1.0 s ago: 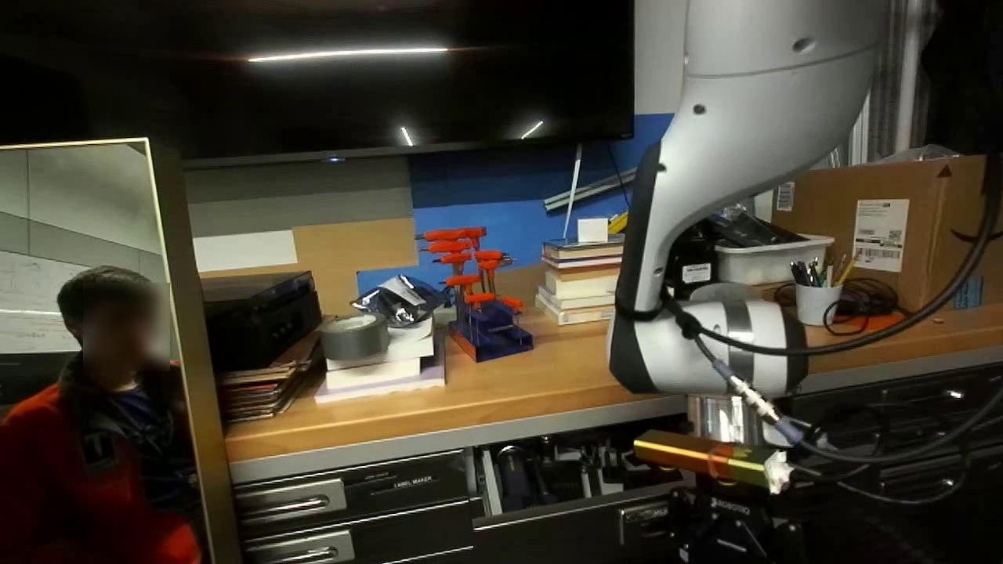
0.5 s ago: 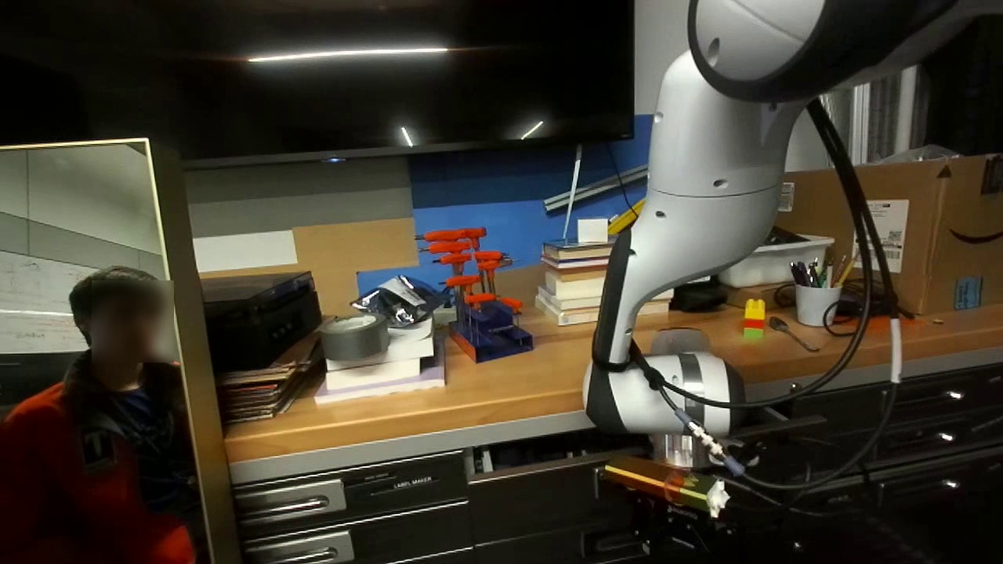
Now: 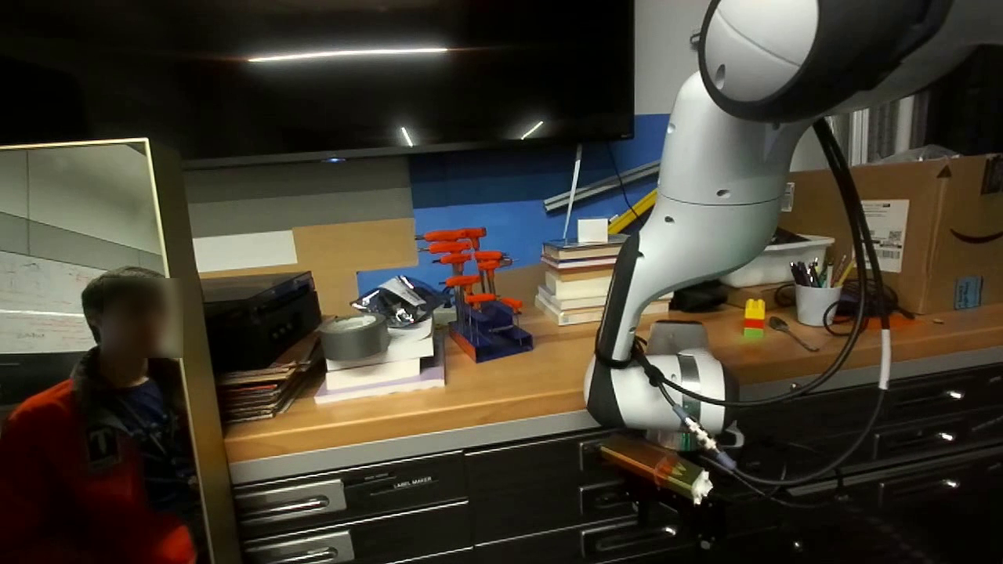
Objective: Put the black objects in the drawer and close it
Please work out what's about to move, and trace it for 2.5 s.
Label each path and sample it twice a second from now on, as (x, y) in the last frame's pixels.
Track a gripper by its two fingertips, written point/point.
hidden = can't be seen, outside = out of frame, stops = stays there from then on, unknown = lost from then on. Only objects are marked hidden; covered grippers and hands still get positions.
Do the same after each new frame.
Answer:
gripper: (699, 557)/(646, 528) (818, 553)/(747, 539) (843, 480)/(760, 487) (833, 390)/(752, 410) (859, 320)/(786, 341) (889, 287)/(823, 297)

